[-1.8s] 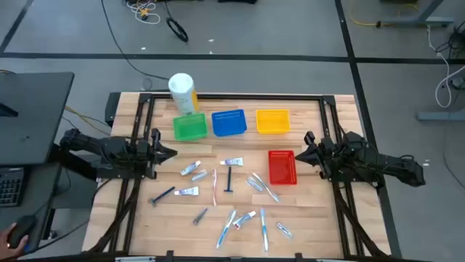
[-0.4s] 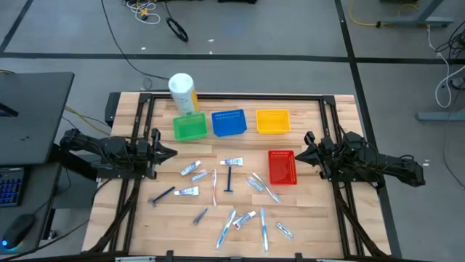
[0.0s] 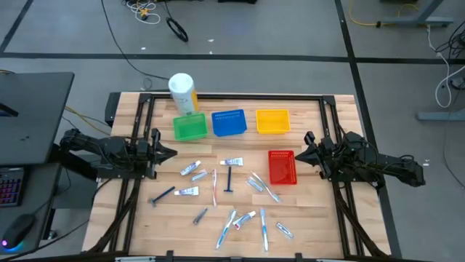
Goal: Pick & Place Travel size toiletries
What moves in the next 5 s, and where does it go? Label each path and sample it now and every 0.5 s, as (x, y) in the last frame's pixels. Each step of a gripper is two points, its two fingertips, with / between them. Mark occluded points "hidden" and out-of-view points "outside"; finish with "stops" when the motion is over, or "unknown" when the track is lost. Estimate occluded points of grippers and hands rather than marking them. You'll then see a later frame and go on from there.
robot's left gripper: (177, 152)/(177, 154) (177, 152)/(177, 154) (177, 152)/(177, 154) (177, 152)/(177, 154) (177, 152)/(177, 154) (177, 152)/(177, 154) (176, 151)/(176, 152) (176, 139)/(176, 140) (181, 136)/(182, 139) (189, 136)/(191, 143) (190, 156)/(192, 162)
robot's right gripper: (295, 158)/(295, 158) (295, 158)/(295, 158) (295, 158)/(295, 158) (295, 158)/(295, 158) (295, 158)/(295, 158) (295, 158)/(295, 158) (297, 154)/(297, 154) (301, 131)/(301, 130) (294, 126)/(294, 125) (271, 128)/(271, 125) (257, 130)/(258, 127)

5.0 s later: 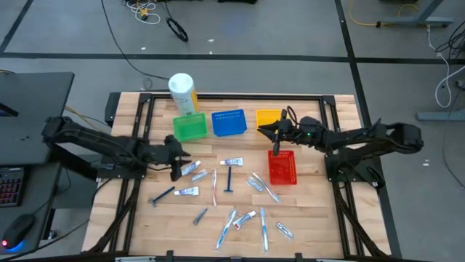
small white toothpaste tube: (190, 168) (191, 170) (192, 171) (194, 171) (196, 170) (196, 170) (196, 170) (196, 169) (194, 156) (192, 141) (190, 125)
robot's left gripper: (190, 156)/(192, 162) (181, 169)/(183, 175) (180, 168)/(182, 177) (183, 169)/(184, 177) (183, 171)/(184, 175) (186, 165)/(187, 175) (192, 162)/(192, 173) (191, 167)/(192, 172) (193, 157)/(194, 161) (191, 131)/(193, 135) (187, 127)/(189, 130)

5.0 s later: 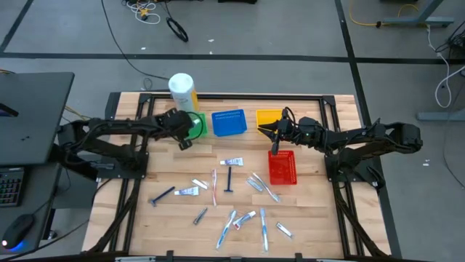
dark blue razor: (162, 196) (162, 196) (162, 196) (162, 196) (162, 196) (162, 196) (161, 196) (168, 192) (187, 170) (214, 138) (218, 130)
robot's left gripper: (187, 127)/(189, 130) (184, 126)/(187, 132) (187, 123)/(191, 131) (178, 157)/(181, 163) (162, 185)/(167, 191) (161, 190)/(164, 196) (160, 191)/(162, 194) (163, 189)/(164, 191) (187, 169)/(188, 171) (217, 135)/(218, 137) (228, 122)/(228, 124)

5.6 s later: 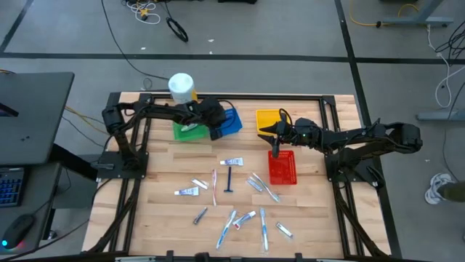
wrapped white and teal toothbrush: (266, 187) (266, 187) (266, 187) (266, 187) (266, 187) (266, 187) (265, 186) (266, 165) (267, 131) (268, 119) (272, 117)
red plastic basket: (282, 167) (282, 167) (282, 167) (282, 167) (282, 167) (283, 167) (284, 167) (286, 162) (290, 152) stops
robot's left gripper: (223, 121)/(223, 123) (221, 119)/(223, 125) (221, 118)/(222, 124) (215, 143)/(215, 148) (210, 138)/(211, 144) stops
robot's right gripper: (258, 135)/(259, 130) (258, 138)/(260, 132) (258, 140)/(259, 135) (256, 155)/(256, 149) (249, 173)/(250, 168) (257, 179)/(259, 174) (258, 177)/(259, 175) (249, 170)/(249, 170) (252, 129)/(252, 129) (261, 106)/(261, 106) (267, 109)/(267, 109)

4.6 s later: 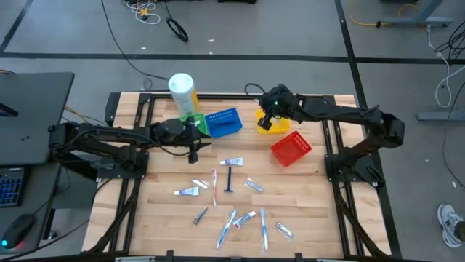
wrapped silver nail clipper: (254, 185) (254, 185) (254, 185) (254, 185) (254, 185) (254, 185) (255, 185) (255, 185) (256, 180) (256, 175) (257, 170)
robot's right gripper: (262, 105)/(262, 105) (269, 111)/(269, 111) (268, 114)/(270, 110) (256, 125)/(257, 120) (247, 155)/(248, 149) (251, 181)/(251, 175) (255, 193)/(256, 188) (257, 190)/(258, 184) (259, 191)/(261, 186) (260, 190)/(260, 187) (264, 172)/(264, 169)

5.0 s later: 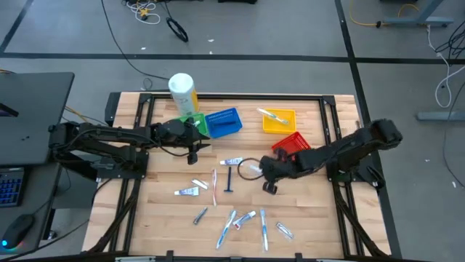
small white toothpaste tube: (187, 191) (187, 191) (187, 191) (187, 191) (187, 191) (187, 191) (187, 191) (187, 191) (187, 191) (190, 189) (193, 166)
wrapped silver nail clipper: (257, 170) (275, 158) (290, 148) (296, 148) (296, 148) hidden hidden (296, 148) stops
robot's left gripper: (210, 139)/(210, 145) (209, 139)/(210, 145) (209, 139)/(210, 145) (209, 139)/(210, 145) (210, 139)/(210, 144) (208, 145)/(209, 150) (195, 170)/(196, 175) (187, 177)/(188, 186) (182, 187)/(183, 197) (183, 189)/(184, 193) (186, 166)/(188, 170)
robot's right gripper: (264, 172)/(264, 169) (297, 153)/(299, 150) (297, 152)/(300, 149) (293, 149)/(297, 144) (262, 141)/(265, 137) (254, 141)/(258, 136) (252, 142)/(254, 137) (250, 138)/(253, 132) stops

